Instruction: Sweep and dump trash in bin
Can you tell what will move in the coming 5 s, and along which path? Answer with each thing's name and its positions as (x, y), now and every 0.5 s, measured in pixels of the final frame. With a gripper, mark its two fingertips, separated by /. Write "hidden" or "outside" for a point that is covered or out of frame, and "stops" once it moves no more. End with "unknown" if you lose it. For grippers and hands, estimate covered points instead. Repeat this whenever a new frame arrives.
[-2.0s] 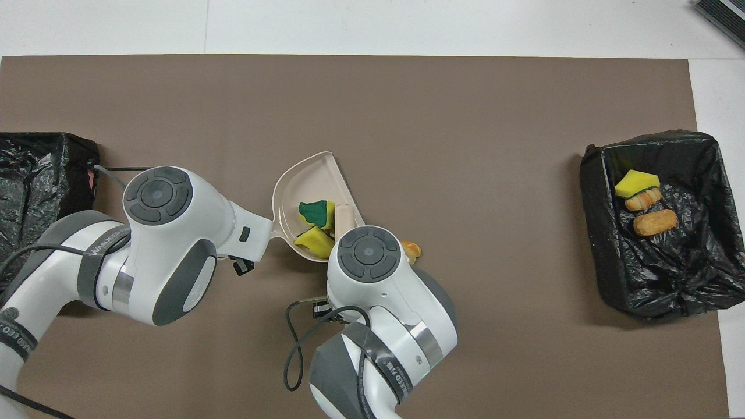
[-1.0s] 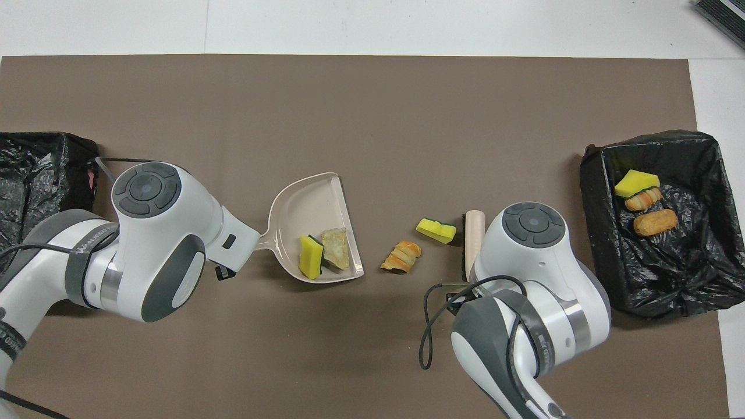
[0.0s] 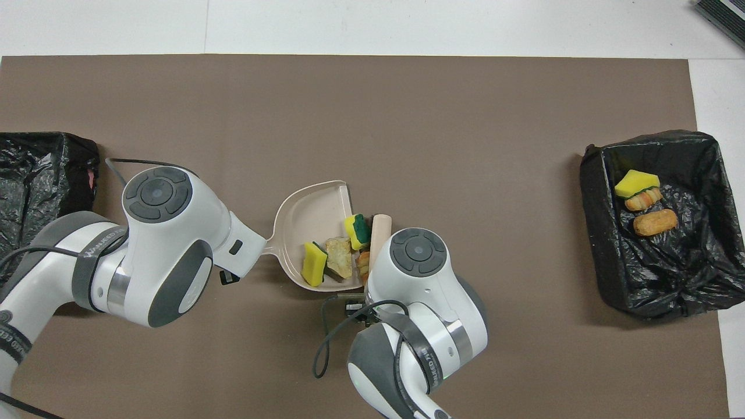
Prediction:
beige dustpan: (314, 239) (299, 235) (293, 227) (288, 220) (287, 220) (287, 230) (293, 244) (294, 251) stops
beige hand brush: (376, 289) (352, 283) (350, 278) (344, 276) (345, 270) (346, 270) (327, 297) (314, 333) (306, 353) (295, 353) (291, 344)
yellow-green sponge piece: (313, 263) (300, 262) (295, 254) (293, 248) (292, 248) (291, 258) (290, 270) (286, 271) (284, 269) (282, 264) (277, 269)
yellow-green sponge piece: (356, 230) (330, 222) (321, 223) (317, 223) (317, 220) (317, 218) (298, 246) (293, 257) (291, 266) (282, 265) (282, 259)
pale pastry piece: (339, 257) (325, 256) (321, 249) (317, 242) (317, 240) (317, 248) (319, 262) (318, 268) stops
small croissant: (367, 264) (347, 258) hidden (347, 243) (347, 245) (347, 253) (352, 271) (353, 279) stops
robot's left gripper: (236, 260)/(233, 245) (227, 259)/(224, 245) (223, 258)/(219, 245) (221, 254)/(216, 241) (222, 256)/(216, 243) (221, 260)/(216, 247) (219, 267)/(217, 253) stops
robot's right gripper: (381, 322)/(368, 322) (358, 319)/(345, 319) (359, 316)/(346, 318) (354, 321)/(341, 323) (351, 312)/(338, 314) (357, 312)/(343, 315) (336, 336)/(322, 339) (328, 372)/(315, 375) (322, 394)/(308, 397) (306, 389)/(292, 392) (298, 385)/(284, 388)

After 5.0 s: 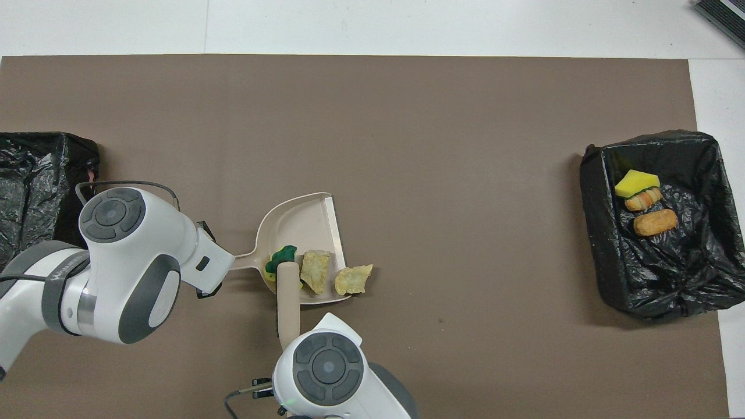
beige dustpan: (294, 251) (294, 251) (294, 251) (295, 252) (296, 255) (295, 256) (290, 252) (265, 231) (228, 208) (124, 188) (16, 172)
beige hand brush: (291, 343) (333, 326) (386, 302) (408, 300) (386, 299) (350, 305) (342, 306) (355, 315) (369, 333) (365, 370) (349, 365)
yellow-green sponge piece: (277, 269) (284, 272) (285, 272) (285, 273) (284, 274) (276, 270) (268, 263) (245, 246) (211, 227) (108, 216) (0, 213)
yellow-green sponge piece: (282, 258) (304, 251) (320, 243) (323, 243) (323, 247) (314, 247) (308, 243) (292, 224) (255, 194) (149, 170) (23, 149)
pale pastry piece: (315, 270) (315, 270) (314, 271) (314, 272) (313, 276) (302, 276) (294, 272) (271, 247) (238, 223) (136, 204) (17, 189)
small croissant: (353, 279) (353, 279) (353, 279) (353, 280) (349, 282) (324, 287) (314, 282) (298, 258) (269, 228) (174, 200) (58, 177)
robot's left gripper: (218, 273)/(216, 258) (218, 273)/(216, 258) (218, 272)/(216, 258) (218, 272)/(216, 258) (218, 272)/(217, 257) (218, 272)/(217, 258) (214, 272)/(212, 258) (195, 266)/(191, 253) (165, 256)/(158, 243) (57, 262)/(47, 249) outside
robot's right gripper: (300, 384)/(285, 387) (343, 362)/(329, 365) (399, 333)/(386, 335) (428, 329)/(416, 331) (398, 332)/(387, 334) (355, 338)/(343, 340) (355, 343)/(343, 345) (373, 356)/(359, 358) (387, 378)/(373, 380) outside (357, 404)/(344, 404)

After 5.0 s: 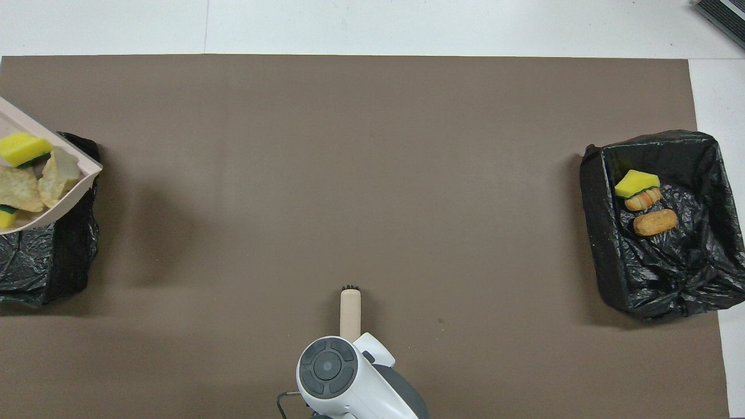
beige dustpan: (16, 172) hidden hidden hidden hidden hidden hidden (38, 138) (162, 120) (273, 142) (359, 163)
yellow-green sponge piece: (23, 149) hidden hidden hidden (3, 187) (5, 183) (2, 184) hidden hidden hidden (2, 184)
pale pastry piece: (17, 189) hidden hidden hidden (2, 215) stops
small croissant: (58, 177) hidden hidden hidden (26, 238) stops
robot's left gripper: outside outside outside outside outside outside outside outside (146, 196)/(126, 191) (287, 204)/(269, 202) (358, 233)/(343, 232)
robot's right gripper: (358, 405)/(345, 405) (360, 404)/(347, 404) (362, 403)/(349, 403) (362, 383)/(338, 382) (419, 311)/(373, 298) (510, 237)/(461, 220) (639, 204)/(577, 191) (685, 197)/(616, 185) stops

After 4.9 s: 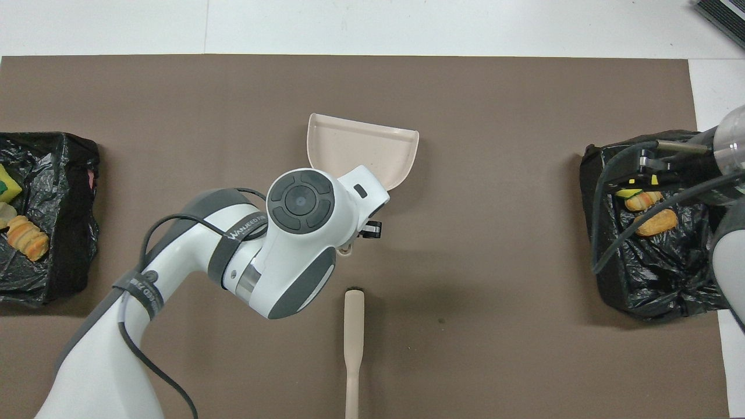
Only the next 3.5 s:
beige dustpan: (359, 159) (359, 174) (359, 183) stops
robot's left gripper: (354, 229)/(339, 227) (362, 239)/(348, 238) (368, 241)/(343, 242) (330, 217)/(286, 222) (250, 209)/(198, 213) (243, 208)/(190, 212) (154, 196)/(93, 199) (70, 210)/(3, 210)

